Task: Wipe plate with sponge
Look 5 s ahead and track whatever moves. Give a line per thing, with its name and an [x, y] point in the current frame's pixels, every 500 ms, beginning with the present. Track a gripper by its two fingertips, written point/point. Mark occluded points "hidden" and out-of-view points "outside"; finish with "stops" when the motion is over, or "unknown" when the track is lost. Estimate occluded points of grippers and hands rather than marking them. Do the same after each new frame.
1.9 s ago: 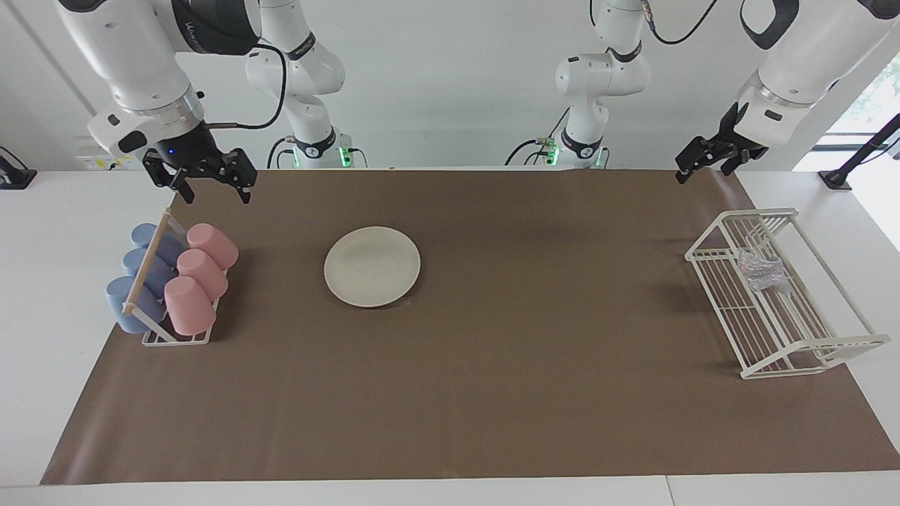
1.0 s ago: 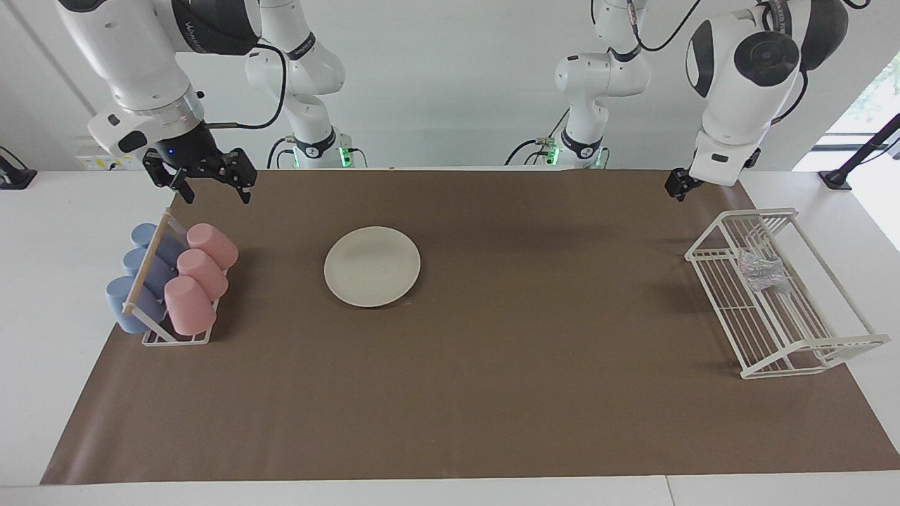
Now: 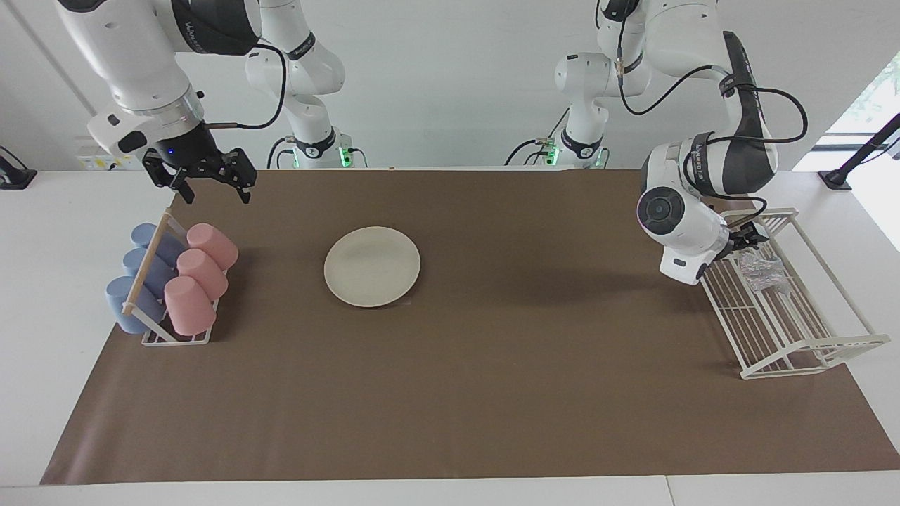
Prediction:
silver mesh sponge: [762, 271] [762, 271] [762, 271] [762, 271] [772, 272] [760, 250] [715, 215] [686, 214] [648, 218] [587, 201] [538, 180]
robot's left gripper: [709, 262]/[754, 245] [716, 271]/[761, 255] [723, 273]/[768, 258] [728, 274]/[767, 261] [752, 268]/[755, 267] [752, 248]/[755, 247] [707, 203]/[709, 202] [696, 199]/[697, 198] [662, 210]/[663, 210] [596, 183]/[596, 184] [542, 163]/[543, 165]
robot's right gripper: [193, 200]/[245, 200] [193, 200]/[245, 200] [193, 200]/[245, 200] [193, 200]/[245, 200] [193, 200]/[245, 200] [199, 198]/[248, 205] [212, 201]/[252, 217] [253, 199]/[281, 223] [356, 176]/[368, 207] [446, 167]/[450, 200] [519, 169]/[521, 202]

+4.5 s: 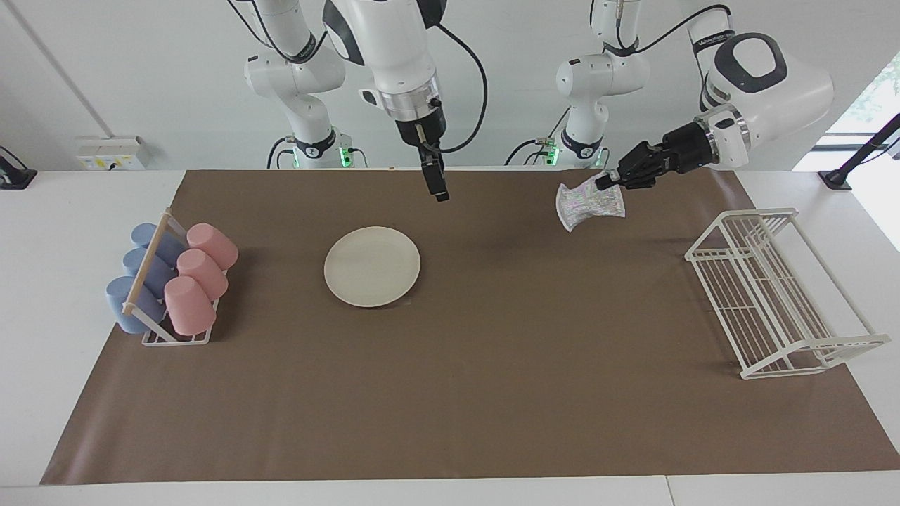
silver mesh sponge: [589, 202] [539, 180] [537, 185] [537, 188] [537, 188] [537, 188] [536, 187] [532, 185] [515, 185] [489, 188] [413, 220]
robot's left gripper: [599, 184]/[599, 185] [544, 163]/[545, 165] [539, 169]/[540, 171] [550, 173]/[550, 175] [549, 172]/[550, 174] [549, 171]/[549, 173] [547, 169]/[547, 171] [549, 160]/[550, 176] [554, 150]/[560, 184] [571, 158]/[580, 189] [587, 167]/[604, 193]
robot's right gripper: [442, 167]/[447, 200] [517, 170]/[519, 202] [518, 170]/[521, 201] [511, 167]/[513, 198] [519, 173]/[522, 203] [528, 175]/[531, 199] [532, 188]/[533, 193] [530, 189]/[530, 193] [505, 191]/[506, 195] [491, 191]/[493, 195] [392, 229]/[395, 233]

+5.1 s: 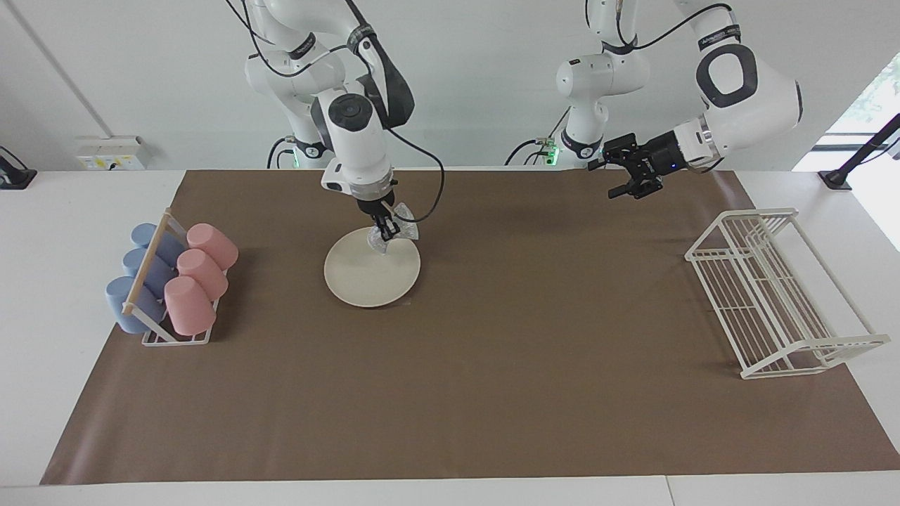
silver mesh sponge: [394, 229] [382, 246] [374, 256] [357, 264] [385, 256] [383, 258] [372, 263] [381, 259] [415, 247] [472, 216] [491, 198]
robot's left gripper: [592, 168]/[611, 194] [606, 176]/[631, 197] [609, 185]/[638, 199] [615, 187]/[644, 199] [621, 186]/[651, 198] [626, 189]/[659, 197] [619, 189]/[652, 197] [619, 188]/[652, 197] [618, 188]/[651, 197] [609, 187]/[639, 194] [579, 165]/[595, 180]
robot's right gripper: [384, 238]/[386, 241] [375, 252]/[377, 255] [378, 261]/[380, 264] [349, 272]/[352, 275] [389, 259]/[391, 262] [360, 270]/[363, 273] [357, 272]/[360, 274] [376, 266]/[378, 269] [409, 256]/[411, 259] [464, 220]/[465, 225] [488, 196]/[489, 200]

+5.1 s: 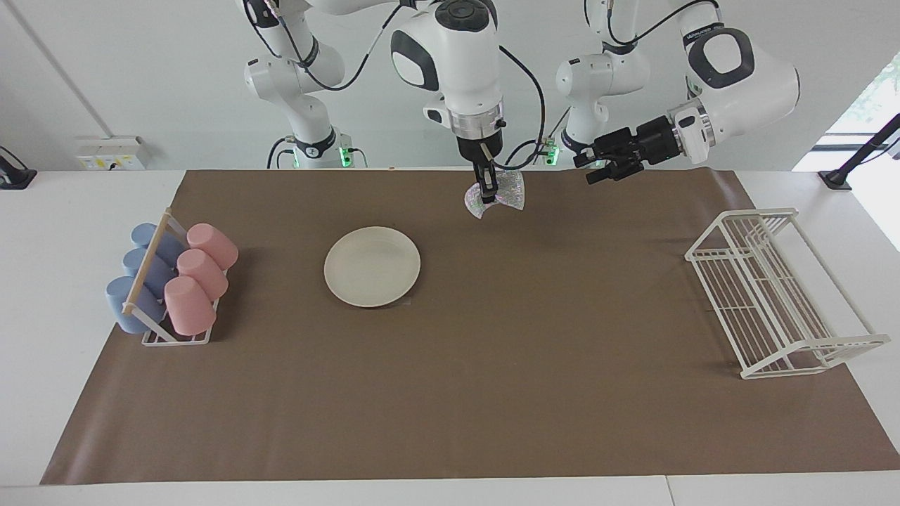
silver mesh sponge: [495, 194] [495, 195] [495, 195] [494, 196] [494, 197] [512, 198] [556, 201] [601, 204] [646, 206] [705, 198] [749, 201]
robot's left gripper: [578, 163]/[588, 179] [549, 168]/[549, 186] [512, 179]/[515, 194] [509, 188]/[510, 190] [510, 189]/[510, 190] [513, 190]/[513, 191] [556, 203]/[556, 203] [594, 208]/[595, 207] [648, 196]/[649, 195] [703, 185]/[705, 184] [746, 190]/[748, 189]
robot's right gripper: [488, 197]/[489, 202] [487, 200]/[488, 204] [487, 200]/[488, 204] [487, 200]/[488, 204] [484, 194]/[488, 212] [442, 194]/[455, 225] [364, 201]/[390, 227] [364, 201]/[390, 227] [352, 200]/[382, 224] stops

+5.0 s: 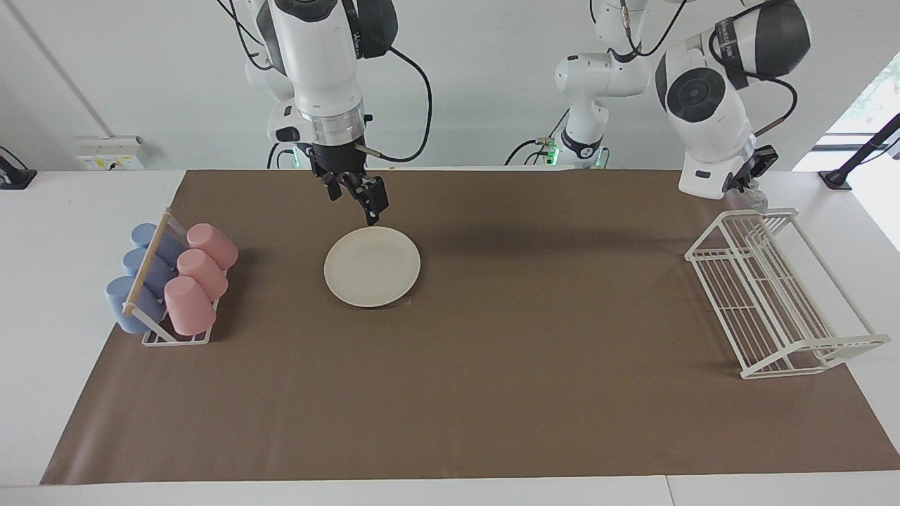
silver mesh sponge: [747, 200] [776, 229] [768, 267] stops
robot's left gripper: [743, 187]/[746, 186] [762, 224]/[765, 223] [754, 261]/[756, 261] [754, 264]/[756, 264] [752, 267]/[757, 265] [734, 272]/[774, 256] [728, 264]/[773, 243] [719, 241]/[761, 217] [690, 191]/[729, 174] [691, 184]/[728, 171] [700, 176]/[740, 164]
robot's right gripper: [349, 200]/[379, 224] [338, 199]/[372, 222] [299, 172]/[324, 202] [237, 191]/[278, 205] [218, 197]/[267, 198] [199, 196]/[249, 193] [195, 195]/[245, 193] stops

